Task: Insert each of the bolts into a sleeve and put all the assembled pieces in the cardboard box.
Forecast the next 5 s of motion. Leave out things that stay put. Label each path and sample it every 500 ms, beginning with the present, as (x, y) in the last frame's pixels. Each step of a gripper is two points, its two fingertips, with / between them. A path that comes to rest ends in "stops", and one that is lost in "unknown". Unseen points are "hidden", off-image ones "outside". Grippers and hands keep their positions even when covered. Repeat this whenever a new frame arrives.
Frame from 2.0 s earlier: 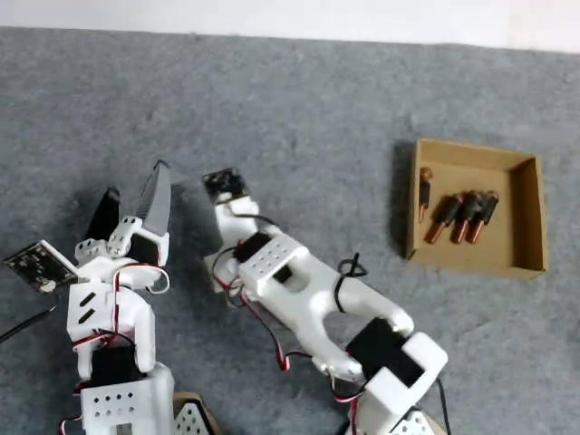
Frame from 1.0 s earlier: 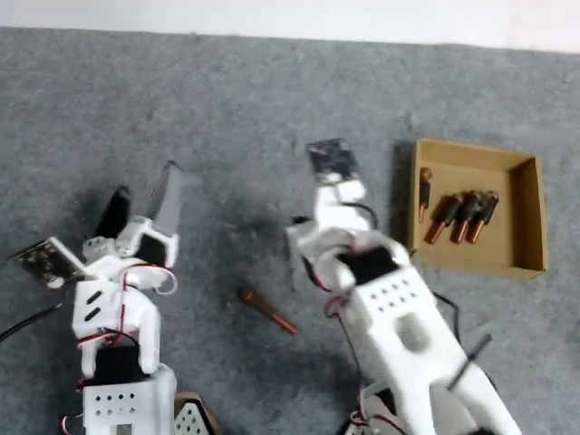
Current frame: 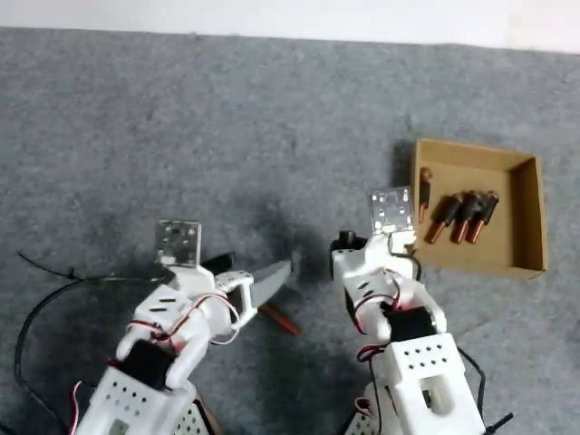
copper bolt: (268, 311) (268, 311) (268, 311) (268, 311) (268, 309) (268, 307) (268, 307) (268, 307) (267, 308) (259, 293) (251, 278)
black sleeve: (347, 243) (347, 243) (347, 243) (347, 243) (346, 244) (346, 244) (346, 244) (346, 244) (346, 244) (340, 245) (334, 246)
left gripper: (232, 255)/(291, 263) (232, 279)/(291, 281) (239, 291)/(303, 294) (241, 300)/(298, 303) (238, 304)/(295, 296) (235, 305)/(294, 289) (232, 305)/(294, 289) (231, 306)/(290, 289) (246, 304)/(260, 295) (239, 282)/(253, 275) (231, 260)/(246, 255)
right gripper: (335, 244)/(358, 240) (335, 244)/(358, 240) (335, 244)/(358, 240) (335, 244)/(358, 240) (334, 246)/(357, 241) (334, 246)/(357, 241) (334, 246)/(357, 241) (334, 246)/(357, 241) (334, 246)/(357, 241) (329, 247)/(351, 242) (323, 249)/(344, 242)

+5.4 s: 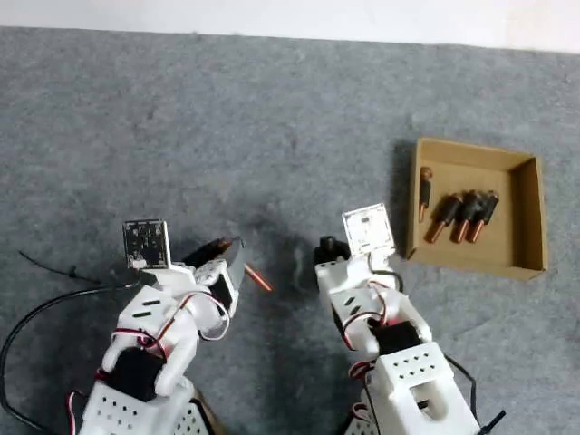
copper bolt: (245, 266) (238, 240) (239, 216) (233, 209) (233, 207) (235, 210) (234, 213) (234, 214) (241, 224) (256, 238) (279, 238)
black sleeve: (329, 247) (295, 253) (287, 238) (282, 237) (275, 240) (272, 242) (273, 242) (274, 242) (271, 244) (269, 246) (281, 239)
left gripper: (225, 242)/(240, 239) (214, 219)/(232, 216) (213, 193)/(234, 192) (204, 188)/(225, 186) (204, 185)/(226, 183) (206, 187)/(227, 185) (204, 190)/(225, 188) (204, 191)/(225, 189) (213, 201)/(233, 199) (229, 214)/(250, 214) (218, 209)/(256, 207)
right gripper: (318, 250)/(339, 243) (284, 256)/(301, 244) (275, 238)/(291, 224) (270, 240)/(285, 223) (263, 243)/(278, 226) (261, 246)/(275, 228) (262, 246)/(277, 228) (263, 246)/(277, 228) (260, 247)/(275, 230) (259, 249)/(273, 232) (271, 243)/(285, 226)

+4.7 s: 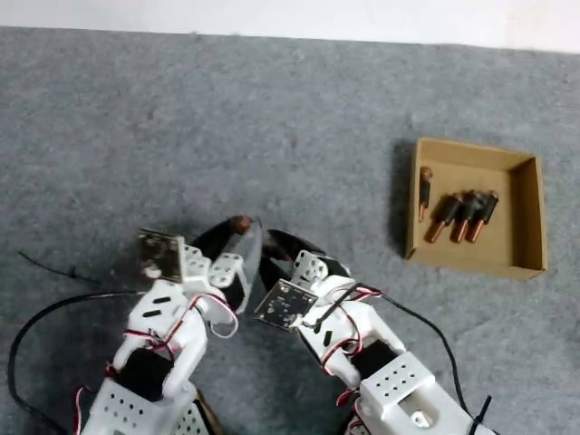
copper bolt: (264, 243) (289, 235) (320, 226) (369, 212) (418, 198) (438, 193) stops
black sleeve: (268, 246) (290, 235) (317, 223) (368, 208) (418, 193) (439, 187) stops
left gripper: (235, 218)/(258, 219) (207, 203)/(254, 199) (184, 191)/(250, 183) (184, 191)/(250, 184) (183, 191)/(250, 185) (194, 204)/(264, 208) (211, 227)/(286, 246) (211, 259)/(285, 283) (203, 273)/(277, 293) (195, 291)/(270, 313) (187, 308)/(258, 331)
right gripper: (259, 250)/(273, 232) (278, 239)/(294, 221) (305, 227)/(323, 211) (360, 211)/(384, 201) (415, 196)/(444, 192) (414, 207)/(437, 201) (375, 236)/(385, 223) (374, 251)/(383, 242) (368, 281)/(377, 275) (371, 296)/(379, 290) (391, 314)/(399, 310)

